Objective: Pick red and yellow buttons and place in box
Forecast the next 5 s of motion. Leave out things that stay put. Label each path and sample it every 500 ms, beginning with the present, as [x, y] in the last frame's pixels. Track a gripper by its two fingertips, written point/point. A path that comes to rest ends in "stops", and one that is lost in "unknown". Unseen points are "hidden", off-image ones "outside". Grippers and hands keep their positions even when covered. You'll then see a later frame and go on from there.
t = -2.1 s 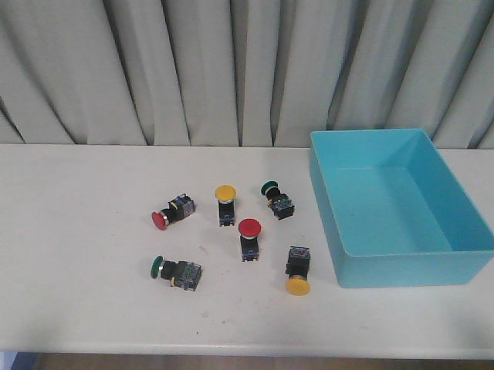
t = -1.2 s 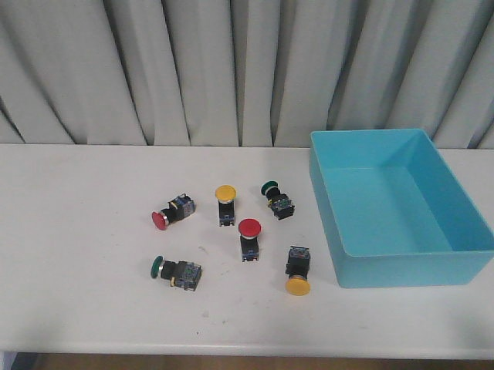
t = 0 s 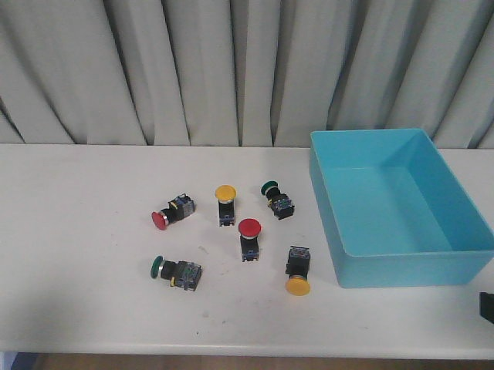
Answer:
red push button: [249, 240] [249, 240] [249, 240] [249, 240] [249, 240] [249, 240] [250, 239] [252, 209] [207, 181] [134, 218] [159, 236]
robot's left gripper: outside outside outside/[39, 260] [162, 208]/[178, 246] [240, 206]/[247, 238] [254, 228]/[260, 257] [256, 234]/[260, 252] [257, 199]/[264, 215] [186, 152]/[201, 165] [100, 218]/[118, 234] [158, 218]/[173, 233]
robot's right gripper: outside outside [491, 281]/outside [491, 282]/outside [491, 282]/outside [490, 283]/outside [483, 288]/outside [483, 290]/outside [439, 298]/[477, 281] [428, 301]/[460, 274] [374, 267]/[395, 230]

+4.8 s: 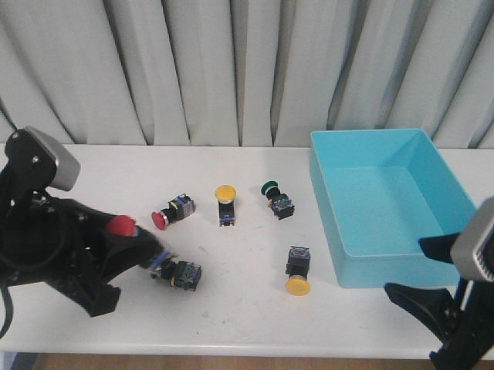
red push button: [141, 241] [190, 227] [195, 227] [200, 227] [200, 227] [251, 193] [315, 151] [418, 191] [410, 221] [407, 233] [406, 234]
robot's left gripper: [129, 231]/[145, 248] [179, 213]/[194, 221] [190, 215]/[204, 221] [190, 216]/[204, 222] [190, 216]/[204, 222] [189, 215]/[208, 224] [161, 231]/[183, 269] [103, 229]/[127, 260] stops
robot's right gripper: [399, 290]/[424, 256] [289, 260]/[302, 217] [220, 272]/[234, 228] [211, 260]/[226, 216] [207, 249]/[219, 217] [207, 248]/[216, 223] [312, 176]/[326, 160] [416, 205]/[433, 200] [403, 225]/[418, 223] [397, 237]/[419, 235] [384, 176]/[409, 172]

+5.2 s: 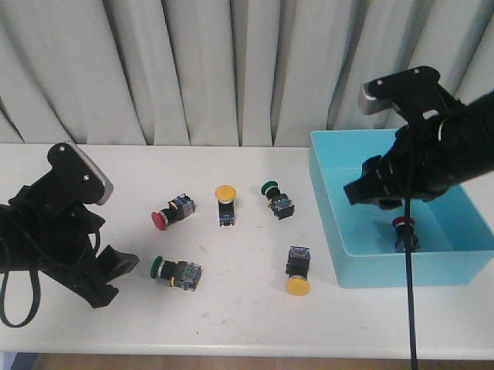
yellow push button: [226, 206] [226, 206] [226, 206] [226, 206] [223, 198] [216, 179] [177, 172] [128, 195] [197, 235] [249, 242] [253, 242]
robot's left gripper: [102, 229]/[126, 259] [118, 216]/[138, 248] [186, 197]/[194, 225] [222, 189]/[227, 213] [230, 194]/[235, 213] [221, 178]/[228, 189] [170, 95]/[186, 104] [105, 157]/[125, 167] [175, 229]/[193, 238] [238, 229]/[253, 230] [240, 230]/[256, 230]
robot's right gripper: [364, 187]/[388, 178] [356, 246]/[380, 229] [355, 245]/[379, 228] [355, 245]/[379, 228] [354, 244]/[378, 227] [355, 245]/[379, 229] [356, 249]/[380, 232] [361, 262]/[384, 244] [349, 284]/[369, 262] [287, 277]/[305, 238] [252, 269]/[267, 235]

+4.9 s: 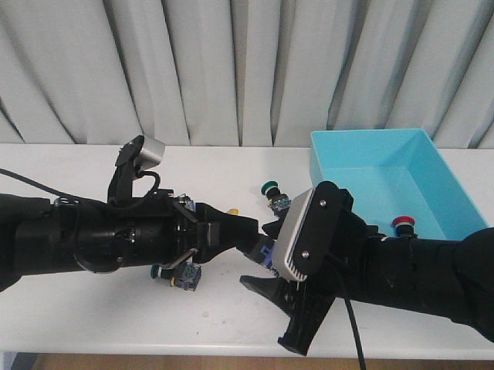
yellow push button: [253, 243] [253, 241] [278, 205] [304, 179] [330, 153] [336, 140] [364, 133] [380, 172] [377, 200] [371, 222] [369, 227]
robot's left gripper: [240, 230]/[255, 230] [241, 229]/[256, 230] [228, 242]/[254, 266] [164, 237]/[182, 272] [162, 239]/[180, 274] stops
robot's right gripper: [250, 277]/[266, 237] [254, 263]/[266, 239] [281, 229]/[293, 210] [365, 172]/[384, 161] [343, 155]/[360, 145] [316, 164]/[331, 153] [353, 149]/[369, 140] [374, 188]/[390, 185] [371, 219]/[387, 218] [364, 234]/[380, 232] [370, 200]/[395, 197]

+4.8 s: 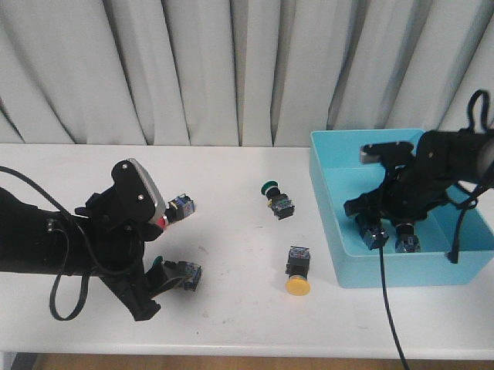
robot's left gripper: [162, 240]/[180, 275] [162, 240]/[180, 275] [163, 243]/[180, 278] [163, 243]/[180, 278] [165, 249]/[177, 272] [171, 260]/[171, 260] [168, 256]/[168, 256] outside outside outside outside
robot's right gripper: [363, 225]/[386, 222] [399, 192]/[427, 188] [450, 266]/[484, 259] [464, 271]/outside [475, 268]/[488, 266] [481, 269]/[481, 269] [481, 269]/[481, 269] [481, 272]/[481, 272] [481, 274]/[481, 274] [481, 277]/[481, 277] [482, 278]/[482, 278]

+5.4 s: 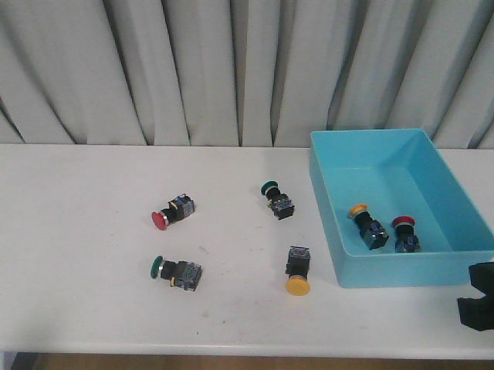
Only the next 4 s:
robot's right gripper: [482, 278]/[482, 278] [482, 278]/[482, 278] [482, 278]/[482, 278] [482, 278]/[482, 278] outside outside outside stops

